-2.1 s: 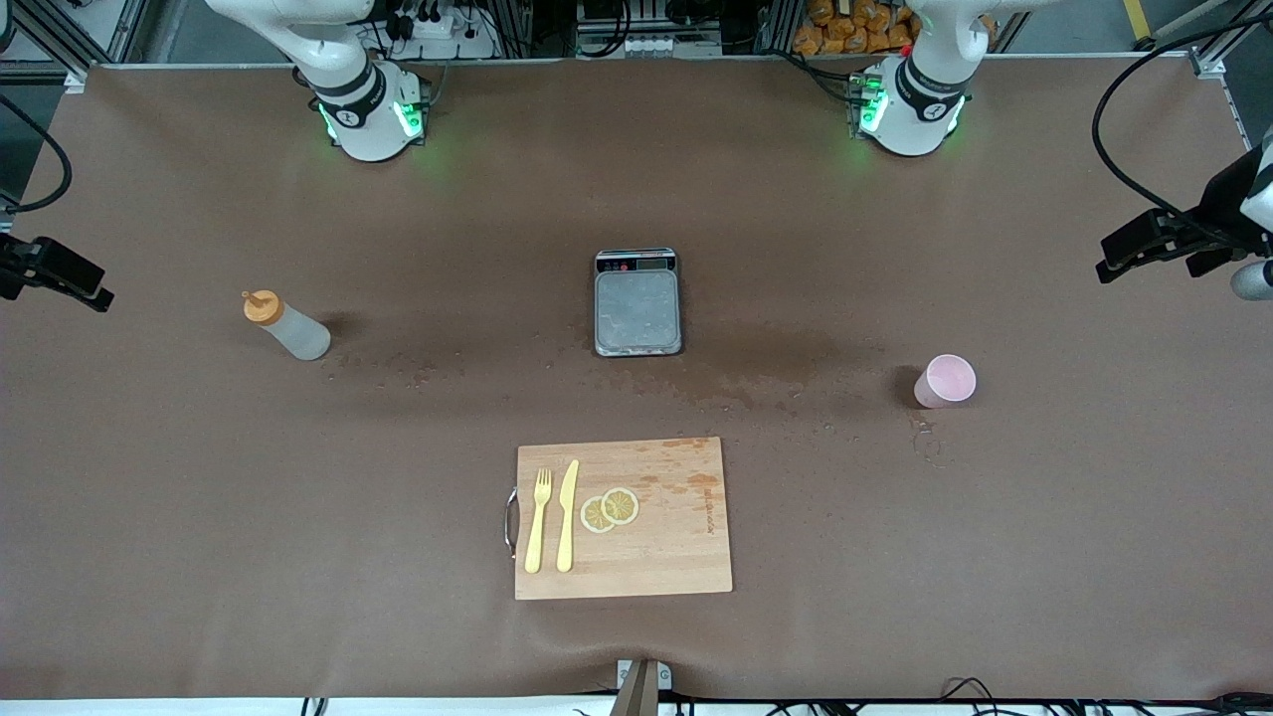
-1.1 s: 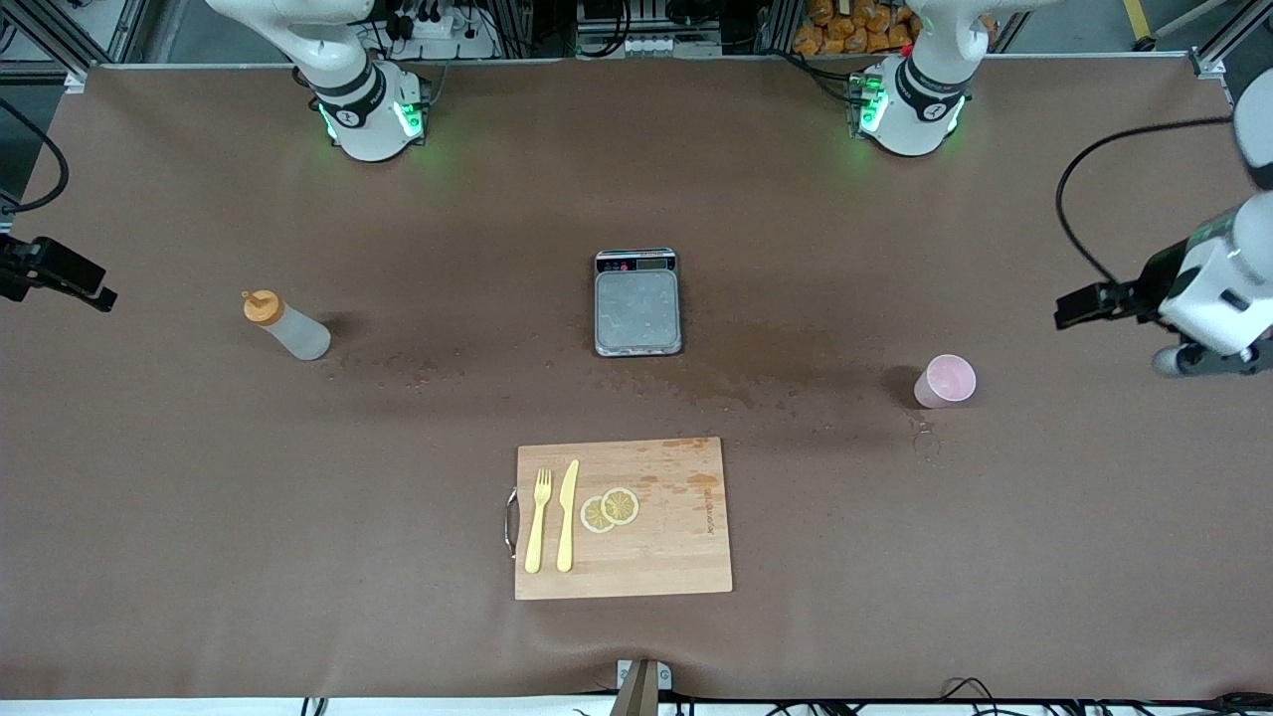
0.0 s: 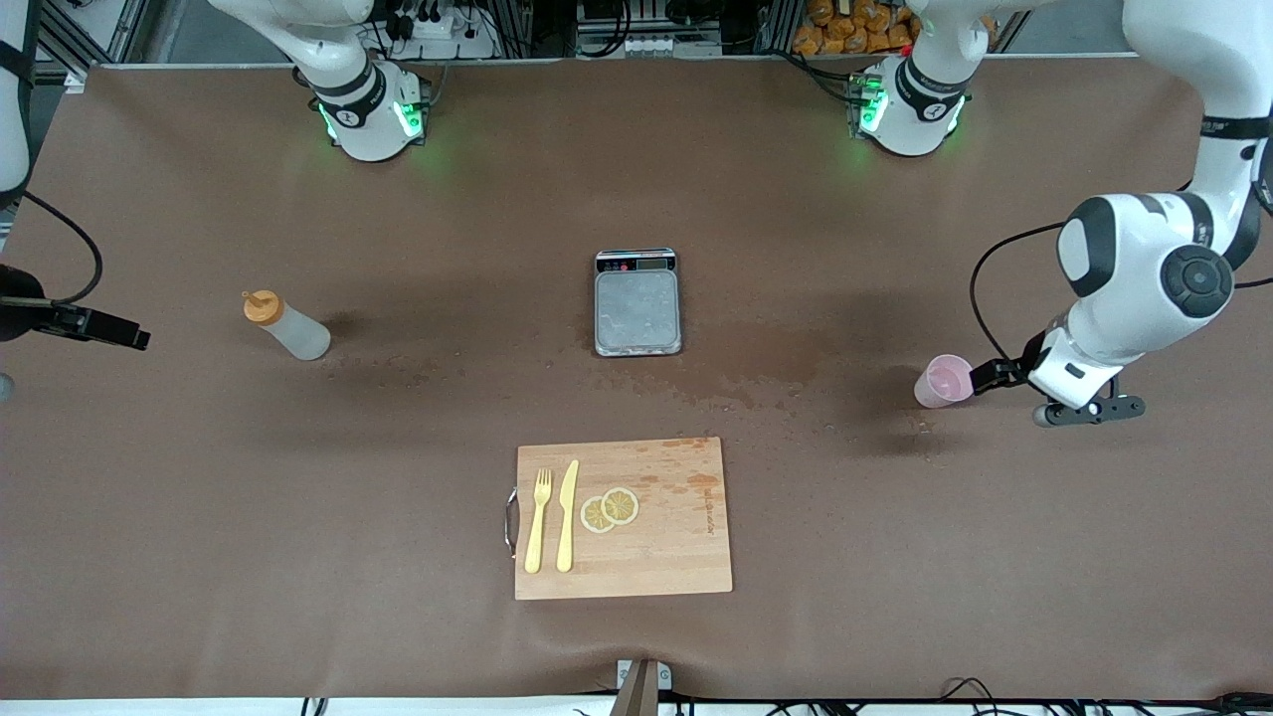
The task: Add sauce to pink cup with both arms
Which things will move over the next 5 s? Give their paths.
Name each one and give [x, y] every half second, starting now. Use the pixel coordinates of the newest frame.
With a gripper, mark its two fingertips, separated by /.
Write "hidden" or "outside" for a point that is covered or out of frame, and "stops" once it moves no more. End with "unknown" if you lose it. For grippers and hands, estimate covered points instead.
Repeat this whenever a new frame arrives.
pink cup: [945, 382] [945, 382] [945, 382] [945, 381] [947, 380] [902, 370] [809, 342] [728, 308] [676, 293] [642, 302] [636, 310]
robot's left gripper: [978, 390]/[1033, 384] [957, 386]/[1009, 382] [952, 379]/[1000, 375] [962, 378]/[975, 377] [966, 379]/[968, 379] [924, 372]/[926, 372] [827, 342]/[829, 342] [746, 299]/[747, 298] [694, 282]/[696, 282] [661, 289]/[663, 288] [652, 296]/[653, 295]
robot's right gripper: [74, 329]/[144, 342] [92, 332]/[160, 344] [91, 331]/[157, 345] [105, 318]/[157, 337] [149, 308]/[180, 333] [172, 310]/[195, 342] [203, 311]/[226, 345] [234, 317]/[250, 354] [252, 313]/[265, 351] [273, 306]/[286, 342] [287, 307]/[296, 330]

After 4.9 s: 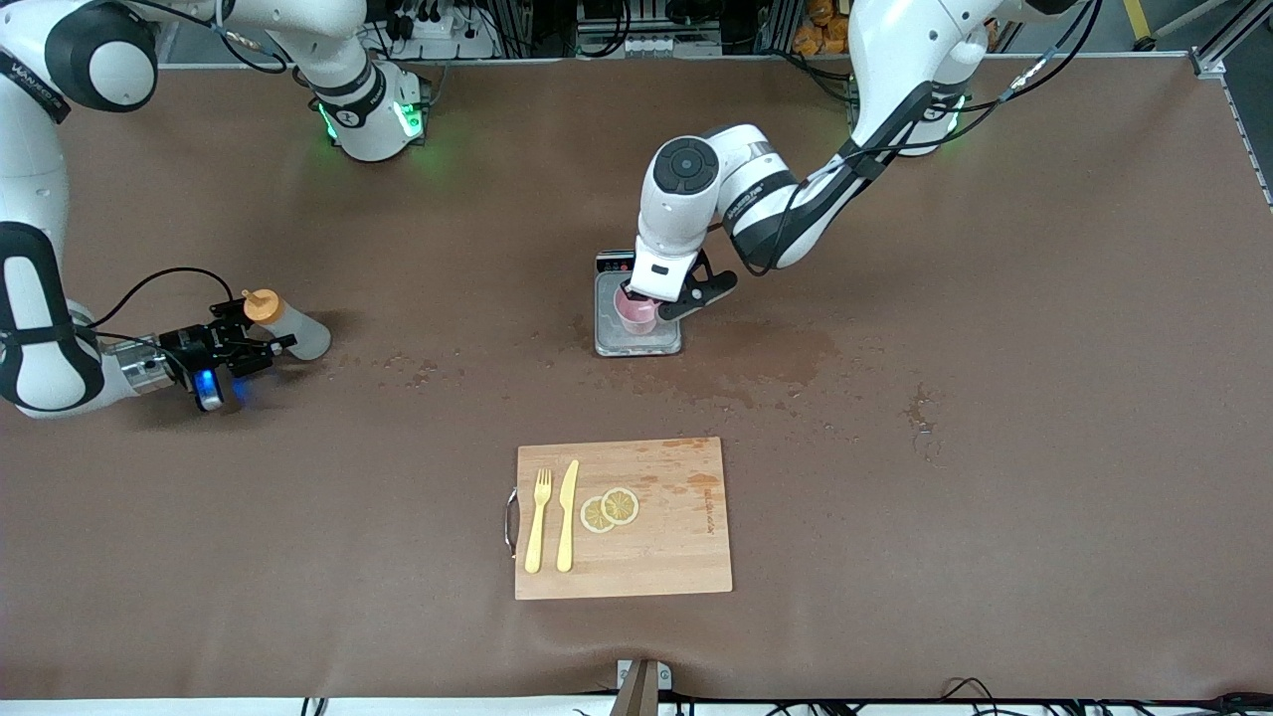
sauce bottle with orange cap: [290, 328] [293, 318] [281, 316] [300, 308] [319, 300] [348, 294] [430, 292] [476, 287] [501, 283] [515, 291] [522, 298]
robot's left gripper: [653, 295]/[655, 295] [649, 297]/[654, 295] [641, 302]/[664, 290] [699, 329]/[751, 302] [838, 367]/[903, 348] [933, 347]/[1006, 331] [991, 315]/[1069, 305] [1062, 277]/[1145, 272] [1078, 266]/[1163, 260] [1066, 267]/[1149, 261] [1068, 267]/[1150, 261]
robot's right gripper: [283, 306]/[294, 336] [290, 305]/[297, 323] [276, 304]/[285, 320] [274, 300]/[287, 318] [304, 287]/[320, 307] [353, 276]/[368, 298] [427, 275]/[436, 297] [473, 269]/[476, 292] [491, 261]/[492, 284] [505, 266]/[504, 287] [511, 270]/[509, 292]

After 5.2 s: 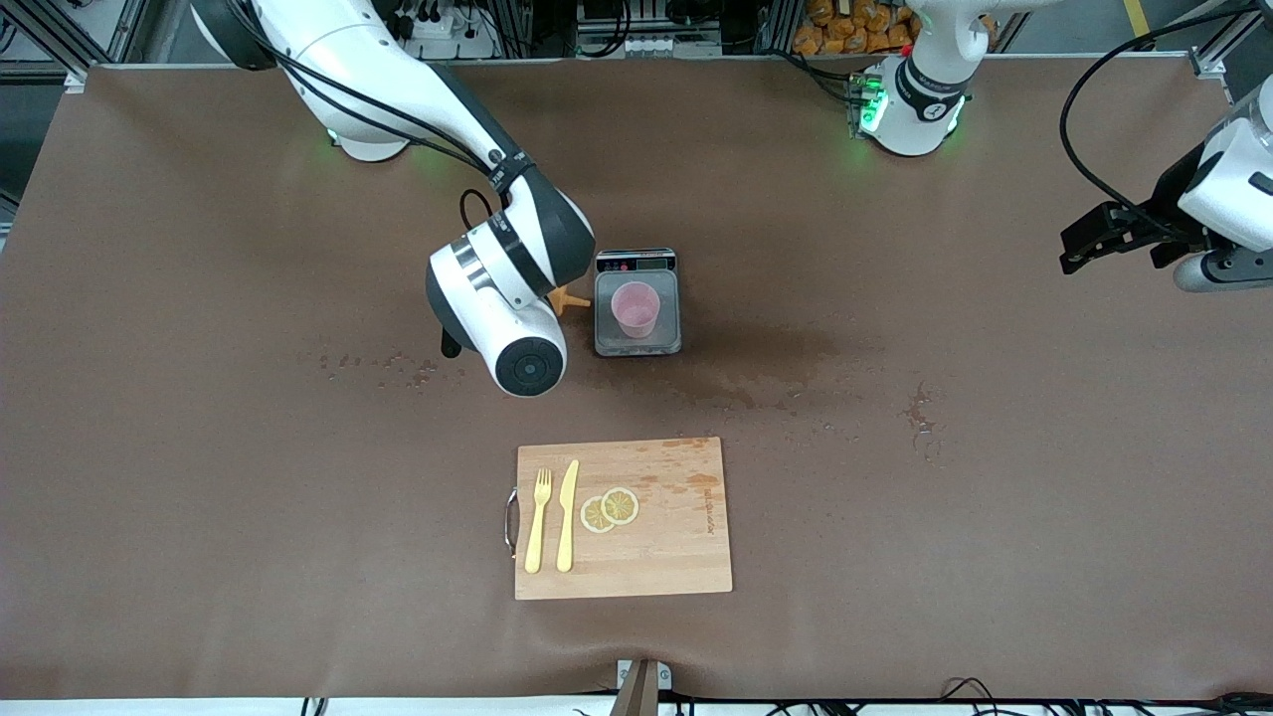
sauce bottle with orange cap: [523, 300] [525, 300] [527, 299] [526, 297] hidden hidden [437, 280] [390, 274] [344, 278] [298, 285] [259, 295]
robot's right gripper: [514, 277]/[512, 298] [515, 278]/[513, 300] [518, 277]/[516, 299] [518, 277]/[515, 298] [500, 266]/[498, 288] [464, 258]/[464, 280] [421, 261]/[428, 285] [391, 258]/[404, 282] [322, 254]/[340, 276] [268, 261]/[286, 280] [252, 283]/[266, 300]

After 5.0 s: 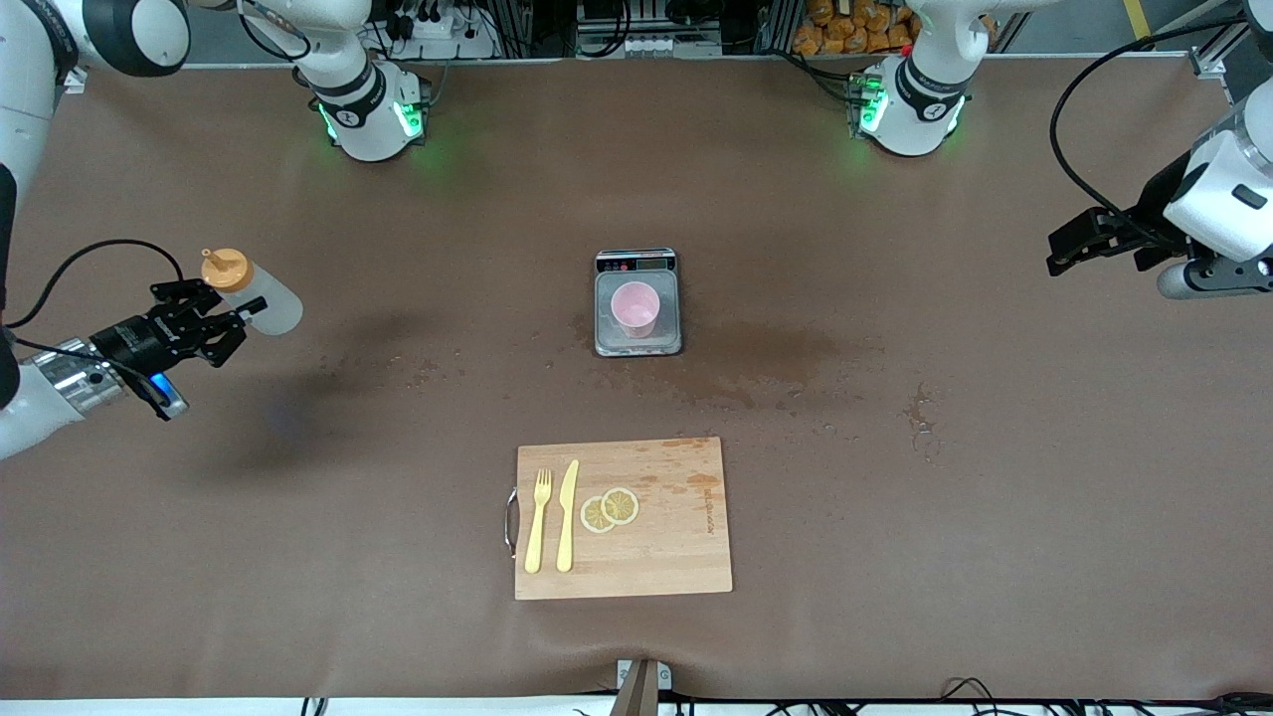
sauce bottle with orange cap: [257, 292] [285, 317] [288, 327] [303, 330] stops
robot's right gripper: [250, 281]/[265, 298] [279, 305]/[292, 321] [282, 318]/[293, 333] [298, 320]/[308, 334] [297, 316]/[310, 333] [266, 308]/[294, 346] [227, 321]/[253, 364] [191, 317]/[223, 361] [152, 307]/[190, 349] [143, 289]/[197, 327] [129, 300]/[185, 320]

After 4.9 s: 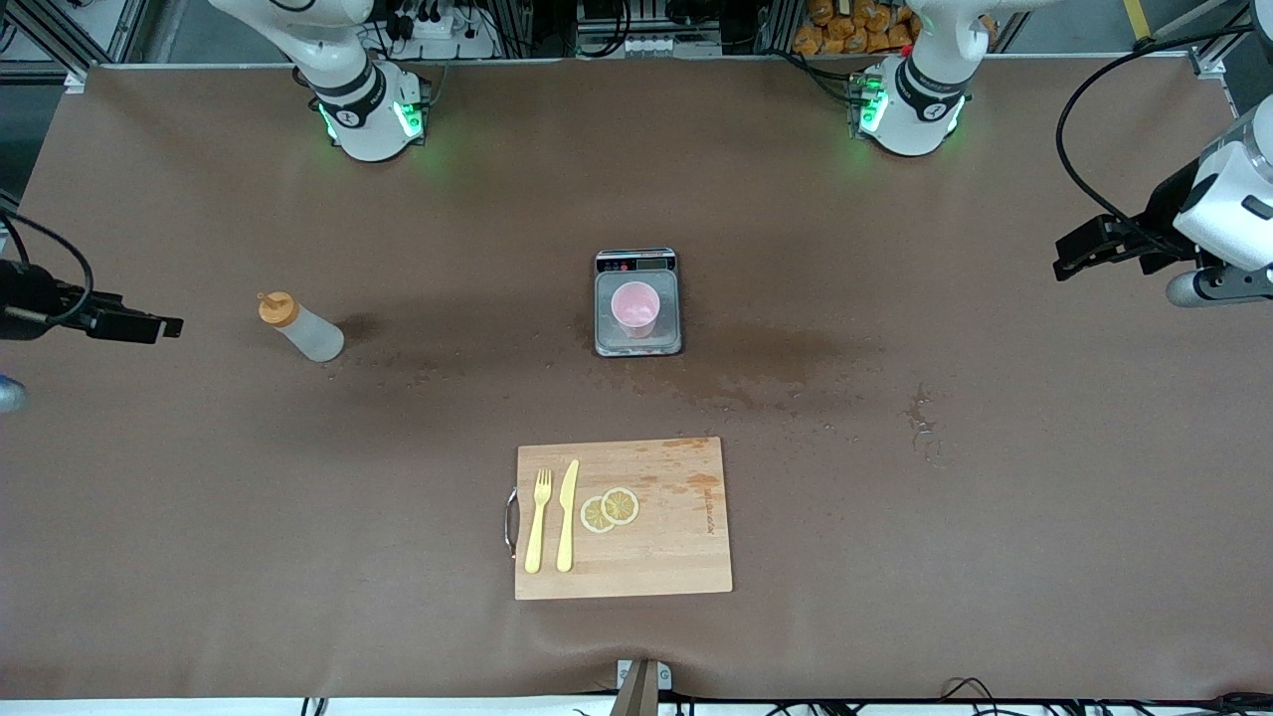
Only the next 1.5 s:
robot's right gripper: [124, 304]/[180, 327] [122, 287]/[184, 303] [80, 286]/[156, 299] [59, 293]/[139, 305]

